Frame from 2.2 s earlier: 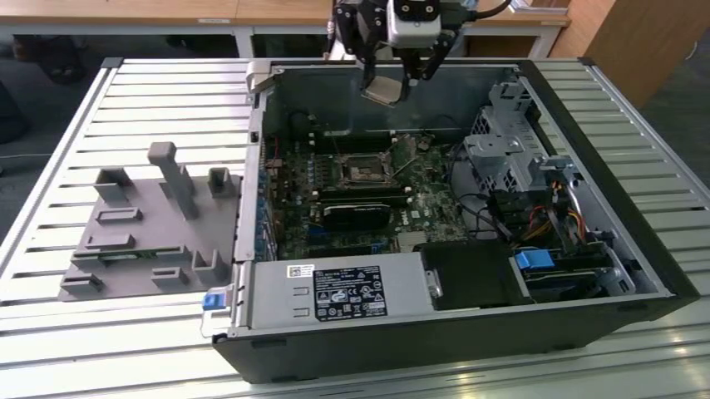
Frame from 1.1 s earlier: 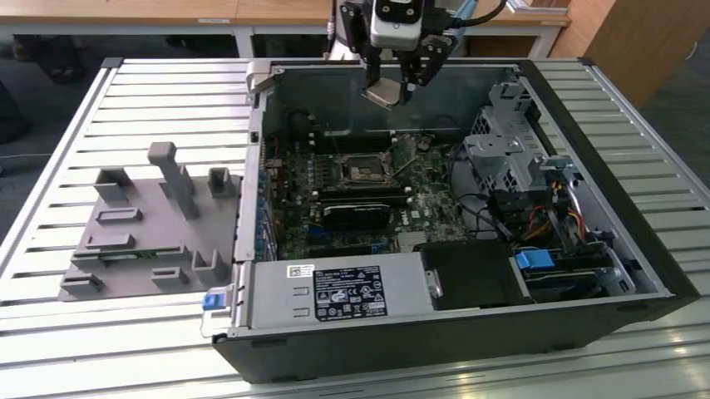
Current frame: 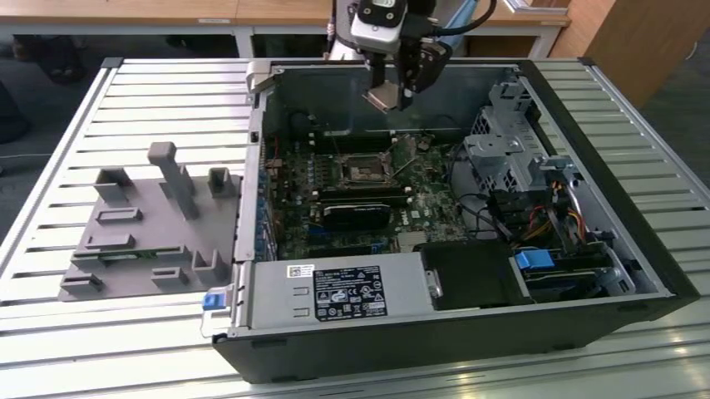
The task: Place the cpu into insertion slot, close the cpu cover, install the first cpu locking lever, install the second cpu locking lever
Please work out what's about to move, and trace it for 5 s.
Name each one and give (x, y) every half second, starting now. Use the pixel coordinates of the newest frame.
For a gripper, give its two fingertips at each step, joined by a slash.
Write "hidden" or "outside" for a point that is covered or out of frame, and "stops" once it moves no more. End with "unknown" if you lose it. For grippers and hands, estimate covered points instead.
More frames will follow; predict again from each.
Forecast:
square silver CPU: (384, 98) (384, 100) (385, 102) (385, 105) (385, 107) (385, 110) (385, 113) (384, 116) (383, 119) (380, 122) (376, 126)
gripper: (403, 109)/(379, 92) (402, 113)/(381, 94) (401, 116)/(383, 96) (400, 119)/(384, 99) (399, 122)/(386, 101) (398, 125)/(387, 104) (396, 128)/(387, 106) (393, 130)/(384, 109) (391, 135)/(384, 113) (388, 137)/(383, 116) (384, 141)/(379, 120)

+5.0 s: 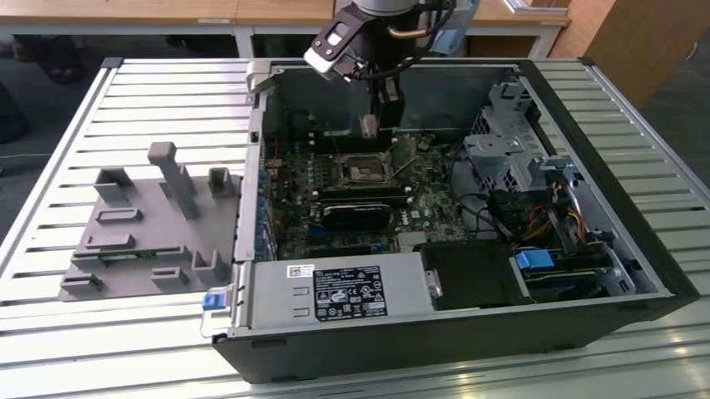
square silver CPU: (376, 126) (375, 130) (374, 134) (373, 138) (372, 142) (372, 145) (370, 147) (369, 149) (369, 150) stops
gripper: (384, 141)/(379, 120) (382, 145)/(377, 124) (381, 150)/(376, 129) (380, 154)/(375, 134) (379, 158)/(374, 138) (378, 161)/(373, 140) (375, 163)/(371, 143) (374, 165)/(370, 145) stops

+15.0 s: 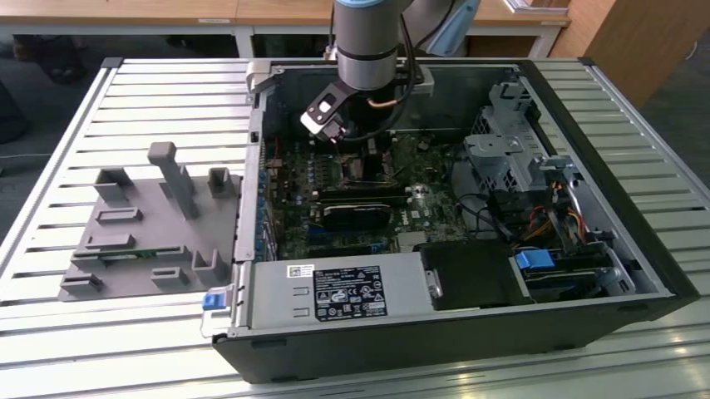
gripper: (370, 183)/(366, 160) (370, 181)/(367, 158) (370, 178)/(367, 160) (369, 174)/(368, 164) (368, 169)/(368, 167) (368, 167)/(368, 167) (369, 166)/(369, 166) (369, 165)/(369, 165) (369, 163)/(369, 163) (369, 161)/(369, 161) (370, 157)/(370, 157)

